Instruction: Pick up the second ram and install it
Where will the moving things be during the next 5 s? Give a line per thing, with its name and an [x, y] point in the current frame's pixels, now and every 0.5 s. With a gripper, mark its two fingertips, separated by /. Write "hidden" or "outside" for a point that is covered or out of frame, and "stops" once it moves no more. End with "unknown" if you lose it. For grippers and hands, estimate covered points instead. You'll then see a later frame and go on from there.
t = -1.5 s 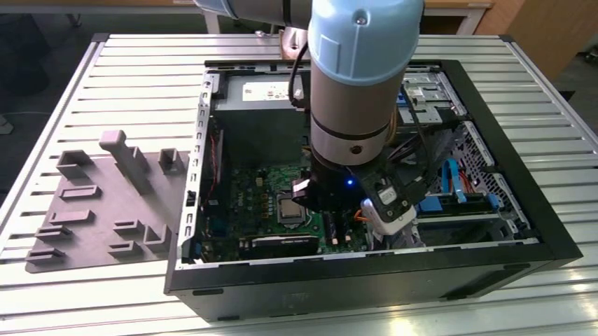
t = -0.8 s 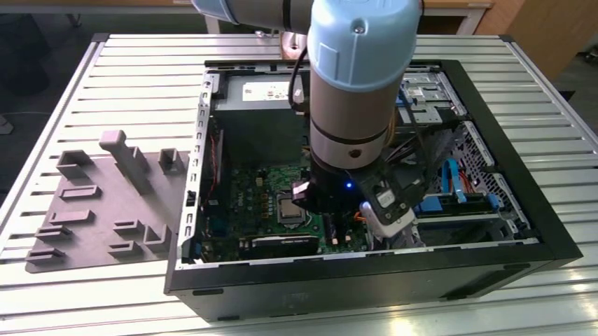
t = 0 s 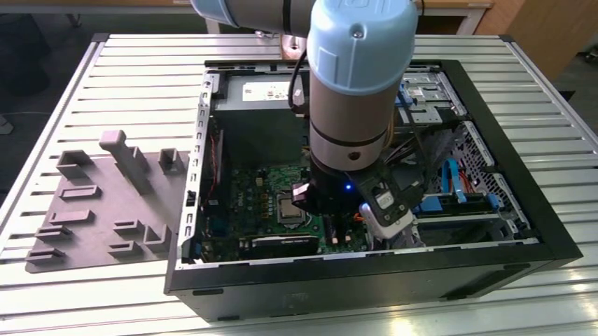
gripper: [336, 223]/[336, 223] [336, 223]/[336, 223] [336, 224]/[335, 224] [336, 223]/[335, 224] [337, 221]/[336, 221] [338, 217]/[338, 217] [339, 214]/[338, 214] [339, 214]/[338, 214] [337, 207]/[337, 207] [336, 200]/[336, 200] [336, 198]/[335, 198]

